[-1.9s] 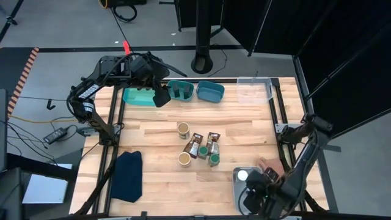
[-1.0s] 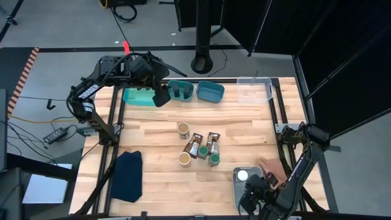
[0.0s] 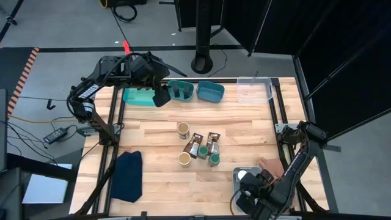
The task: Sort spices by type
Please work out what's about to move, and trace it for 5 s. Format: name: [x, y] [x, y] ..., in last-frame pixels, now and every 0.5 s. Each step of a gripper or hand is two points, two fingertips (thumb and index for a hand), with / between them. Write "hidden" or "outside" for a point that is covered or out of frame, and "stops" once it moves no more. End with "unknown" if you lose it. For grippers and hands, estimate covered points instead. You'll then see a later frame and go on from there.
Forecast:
green-lidded spice jar: [214, 160] [214, 160] hidden hidden [214, 160] [214, 160] [214, 160] [213, 157] [217, 141] [214, 110] hidden
robot's left gripper: [165, 75]/[171, 87] [164, 81]/[168, 93] [150, 72]/[155, 83] [148, 74]/[153, 84] [155, 80]/[160, 90] [158, 87]/[163, 97] stops
robot's right gripper: [242, 193]/[250, 183] [237, 174]/[242, 162] [219, 161]/[222, 149] [212, 166]/[214, 154] [212, 162]/[213, 152] [211, 164]/[211, 153] [210, 162]/[211, 153] [210, 158]/[212, 150] [214, 144]/[216, 137] [214, 104]/[218, 98] [205, 87]/[209, 83]

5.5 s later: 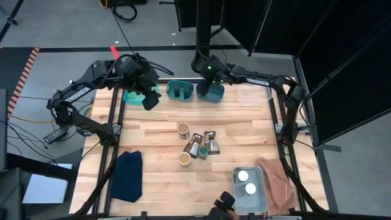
hand on the right: [224, 219]/[227, 210] [224, 218]/[228, 208] [224, 218]/[228, 208] [228, 219]/[233, 211] [234, 219]/[240, 211] [238, 219]/[244, 211] [240, 218]/[247, 211] [242, 211]/[249, 209] [238, 208]/[246, 206] stops
robot's right gripper: [199, 84]/[203, 80] [200, 85]/[204, 80] [199, 85]/[204, 79] [201, 86]/[206, 79] [209, 92]/[215, 86] [215, 93]/[221, 86] [216, 95]/[222, 88] [218, 99]/[223, 91] [215, 95]/[220, 87] [214, 96]/[219, 88] [218, 95]/[221, 90]

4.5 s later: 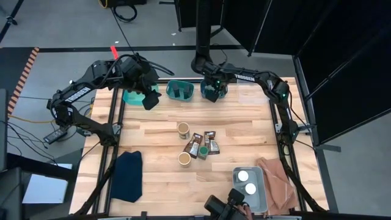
hand on the right: [238, 207]/[246, 205] [239, 210]/[246, 207] [236, 211]/[242, 205] [238, 209]/[245, 202] [238, 209]/[245, 202] [237, 210]/[243, 203] [236, 211]/[241, 203] [237, 209]/[242, 201] [238, 206]/[244, 198] stops

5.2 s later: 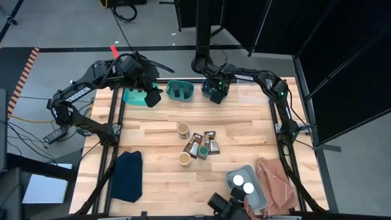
green-lidded spice jar: [213, 89] [214, 87] [214, 86] hidden hidden [230, 104] [228, 107] hidden [225, 109] stops
hand on the right: [238, 206]/[246, 197] [238, 207]/[245, 198] [238, 208]/[244, 198] [233, 215]/[247, 213] outside outside outside outside outside outside outside
robot's right gripper: [219, 97]/[222, 91] [216, 93]/[220, 87] [221, 89]/[223, 83] [222, 90]/[220, 82] [230, 100]/[224, 95] [237, 104]/[231, 100] [237, 106]/[228, 100] [222, 112]/[220, 103] [221, 109]/[223, 100] [230, 112]/[232, 102] [224, 111]/[225, 101]

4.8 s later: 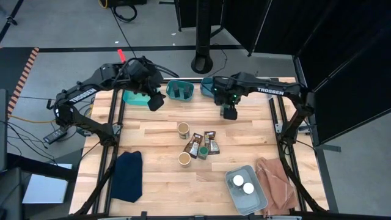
green-lidded spice jar: [225, 109] [224, 108] [224, 107] [218, 98] hidden hidden hidden hidden hidden [210, 86] [210, 86]
hand on the right: outside outside outside outside [232, 215]/[238, 207] [229, 209]/[235, 201] [228, 209]/[233, 201] [227, 208]/[233, 200] [227, 207]/[233, 199] outside outside
robot's left gripper: [161, 86]/[166, 96] [161, 86]/[166, 95] [162, 84]/[167, 93] [163, 83]/[168, 93] [163, 83]/[168, 93] [163, 83]/[168, 93] [163, 83]/[168, 93] [162, 83]/[168, 93] [162, 83]/[168, 93] [162, 83]/[168, 93] [166, 95]/[169, 106]
robot's right gripper: [226, 112]/[227, 102] [224, 111]/[225, 101] [225, 110]/[226, 103] [219, 100]/[221, 93] [209, 83]/[212, 76] [210, 81]/[213, 75] [208, 86]/[211, 79] [208, 87]/[210, 81] [207, 88]/[211, 79] [205, 79]/[209, 69] [217, 94]/[219, 83]

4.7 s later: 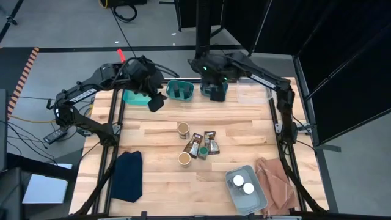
tan-lidded spice jar: [183, 131] [183, 131] [183, 131] [183, 131] [183, 131] [183, 131] [183, 131] [183, 131] [185, 128] [191, 116] [198, 102]
robot's left gripper: [163, 87]/[167, 97] [174, 107]/[174, 117] [183, 118]/[182, 128] [186, 118]/[186, 128] [186, 120]/[186, 130] [186, 120]/[186, 133] [185, 121]/[185, 134] [186, 124]/[186, 136] [186, 124]/[186, 134] [191, 107]/[192, 118] [197, 94]/[199, 106]
robot's right gripper: [213, 90]/[215, 79] [222, 94]/[225, 82] [226, 94]/[230, 82] stops

